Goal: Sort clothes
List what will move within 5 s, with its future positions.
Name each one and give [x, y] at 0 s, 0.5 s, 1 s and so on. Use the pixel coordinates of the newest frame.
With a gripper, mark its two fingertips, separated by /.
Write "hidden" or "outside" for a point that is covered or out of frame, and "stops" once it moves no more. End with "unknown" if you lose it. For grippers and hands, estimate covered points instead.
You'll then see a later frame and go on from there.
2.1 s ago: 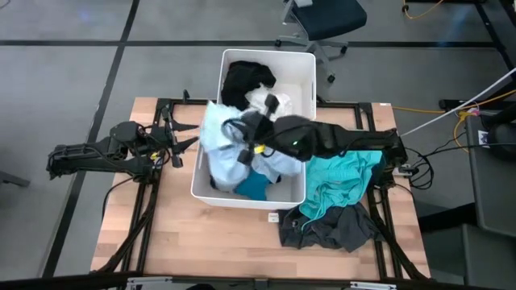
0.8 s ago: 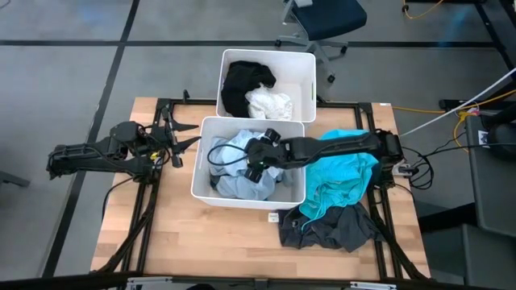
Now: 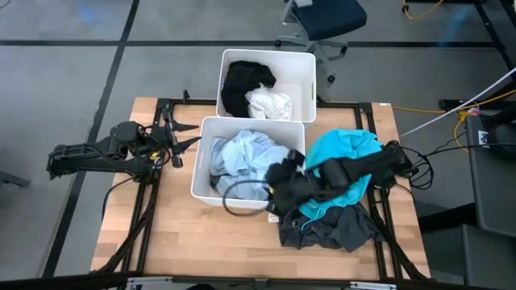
turquoise shorts: [339, 169] [339, 169] [339, 169] [339, 169] [339, 169] [338, 168] [333, 164] [328, 159] [322, 147] [305, 129] [281, 132]
robot's right gripper: [264, 187]/[271, 171] [291, 206]/[302, 190] [304, 227]/[316, 214] [312, 224]/[324, 212] [309, 197]/[321, 188] [315, 188]/[317, 186] [316, 181]/[316, 180] [315, 150]/[315, 149] [323, 110]/[324, 110] [300, 78]/[301, 78] [261, 78]/[262, 77]

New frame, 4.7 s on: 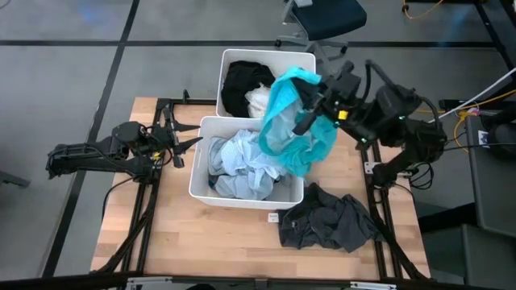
turquoise shorts: [297, 123] [270, 139] [268, 148] [266, 153] [265, 153] [263, 152] [263, 153] [263, 155] [256, 159] [253, 161] [250, 161]
robot's right gripper: [290, 72]/[291, 71] [238, 101]/[239, 100] [229, 140]/[230, 139] [224, 158]/[225, 157] [223, 164]/[225, 159] [242, 165]/[246, 154] [276, 145]/[282, 136] [284, 157]/[289, 149] [265, 179]/[268, 170] [260, 173]/[264, 164] [283, 170]/[289, 161]

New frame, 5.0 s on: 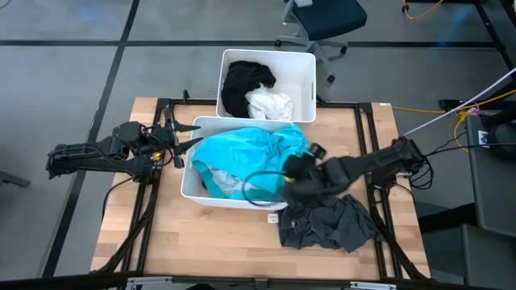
turquoise shorts: [250, 161] [250, 161] [246, 161] [241, 162] stops
robot's right gripper: [286, 170]/[292, 161] [309, 176]/[316, 169] [299, 163]/[306, 156] [281, 147]/[288, 139] [256, 179]/[259, 169] [255, 159]/[261, 149] [262, 208]/[266, 196] [296, 227]/[303, 218] [297, 220]/[305, 211] [301, 227]/[311, 213] [303, 225]/[311, 211]

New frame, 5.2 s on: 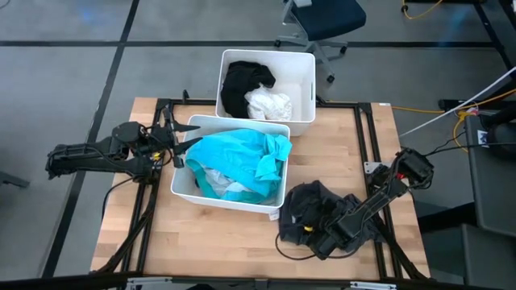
dark gray shorts: [327, 217] [327, 217] [326, 217] [316, 222] [307, 219] [302, 197] [287, 168] [261, 143] [229, 138] [221, 151] [222, 157]
robot's right gripper: [304, 225]/[311, 211] [306, 221]/[309, 216] [304, 219]/[306, 216] [305, 223]/[305, 222] [302, 216]/[302, 216] [302, 189]/[302, 188] [303, 143]/[304, 142] [269, 123]/[270, 122] [239, 106]/[239, 104] [223, 131]/[223, 130] [224, 153]/[224, 152]

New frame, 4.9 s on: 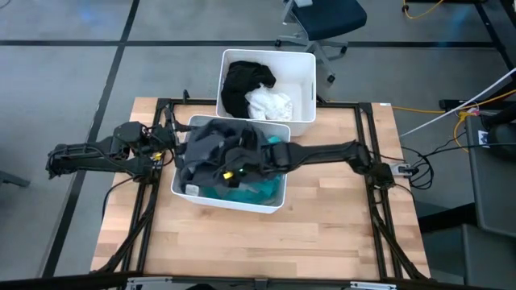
turquoise shorts: [238, 166] [239, 168] [239, 168] [244, 170] [247, 172] [247, 172] [258, 172] [267, 172] stops
dark gray shorts: [221, 155] [225, 163] [227, 164] [232, 167] [236, 169] [237, 170] [248, 170] [255, 171] stops
white plastic bin: [232, 164] [232, 164] [233, 164] [238, 166] [241, 168] [241, 168] [253, 169] [262, 169] stops
robot's right gripper: [222, 150]/[222, 150] [227, 167]/[227, 167] [227, 173]/[228, 172] [231, 180]/[233, 169] [259, 188]/[261, 176] [271, 189]/[273, 177] [295, 182]/[298, 172] [303, 182]/[306, 172] [298, 166]/[302, 155] [314, 159]/[317, 148] [326, 178]/[323, 168]

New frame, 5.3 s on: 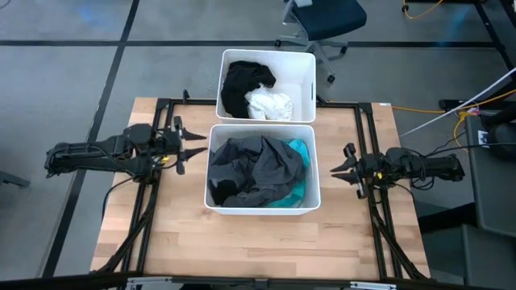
robot's left gripper: [207, 137]/[208, 146] [208, 148]/[207, 157] [202, 154]/[202, 156] [204, 158]/[204, 158] stops

